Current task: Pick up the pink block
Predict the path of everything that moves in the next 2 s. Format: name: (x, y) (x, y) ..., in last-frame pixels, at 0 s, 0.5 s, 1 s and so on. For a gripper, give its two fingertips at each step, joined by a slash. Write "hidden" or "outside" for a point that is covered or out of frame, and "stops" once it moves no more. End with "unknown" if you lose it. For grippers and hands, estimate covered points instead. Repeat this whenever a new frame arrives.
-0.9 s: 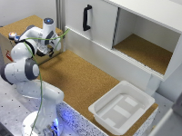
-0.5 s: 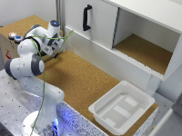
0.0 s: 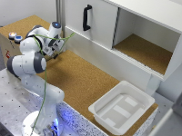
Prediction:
gripper: (55, 50)/(47, 44) (54, 52)/(47, 45) (54, 54)/(48, 46) (55, 54)/(48, 47) (54, 52)/(50, 48)

